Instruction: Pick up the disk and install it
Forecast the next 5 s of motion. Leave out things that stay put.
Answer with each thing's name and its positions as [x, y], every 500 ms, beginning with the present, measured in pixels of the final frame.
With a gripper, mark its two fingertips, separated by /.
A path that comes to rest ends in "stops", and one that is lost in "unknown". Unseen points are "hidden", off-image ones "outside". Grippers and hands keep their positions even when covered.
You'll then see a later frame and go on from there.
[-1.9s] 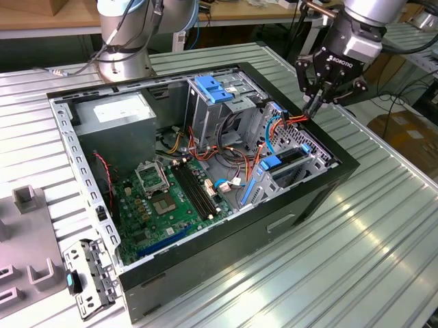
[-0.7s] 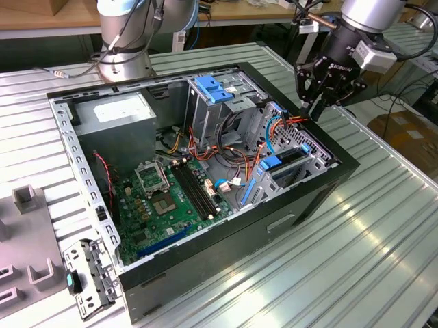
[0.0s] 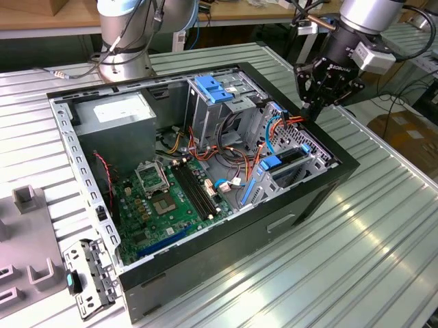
black SATA power connector: [306, 122] [307, 119] [307, 118] [305, 119] [305, 119] [305, 119] [303, 120] [302, 121] [301, 121] [300, 121] [297, 121]
gripper: [304, 114]/[312, 115] [309, 111]/[312, 112] [307, 112]/[310, 112] [305, 113]/[308, 113] [305, 113]/[308, 113] [304, 113]/[308, 113] [301, 114]/[305, 115] stops

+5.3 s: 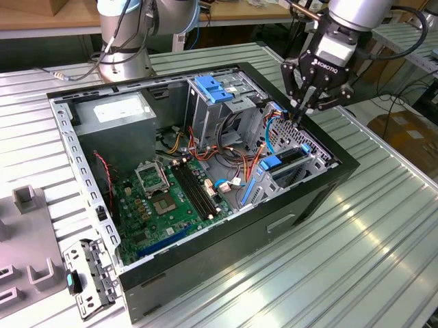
black SATA power connector: [295, 122] [293, 122] [291, 123] [289, 124] [289, 124] [290, 128] [291, 133] [291, 136] [292, 139] [292, 142] [292, 144]
gripper: [295, 117]/[298, 118] [294, 118]/[297, 120] [293, 120]/[295, 122] [292, 121]/[294, 123] [292, 121]/[294, 123] [295, 124]/[297, 126] [292, 128]/[295, 130] [295, 133]/[297, 135] [296, 135]/[299, 138] [296, 137]/[298, 140] [295, 140]/[297, 143]

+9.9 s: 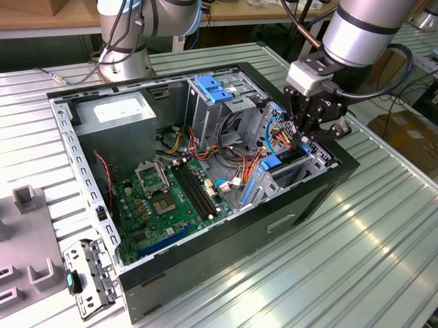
gripper: [297, 143]/[297, 144] [297, 143]/[297, 144] [297, 144]/[297, 144] [293, 145]/[293, 145] [288, 146]/[289, 147] [291, 141]/[292, 141] [294, 129]/[295, 129] [288, 119]/[288, 119] [285, 111]/[286, 111] [283, 110]/[283, 110] [282, 113]/[283, 115]

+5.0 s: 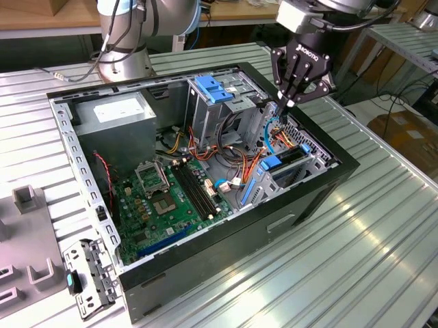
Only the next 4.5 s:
blue SATA data cable plug: [283, 120] [284, 120] [285, 120] [286, 120] [285, 120] [284, 121] [283, 122] [282, 124] [280, 126] [276, 128]
gripper: [282, 113]/[283, 115] [281, 112]/[289, 118] [283, 109]/[291, 116] [284, 111]/[293, 117] [282, 113]/[290, 119] [282, 116]/[290, 121] [285, 120]/[288, 122] [285, 122]/[288, 124] [282, 124]/[284, 125] [279, 126]/[281, 128]

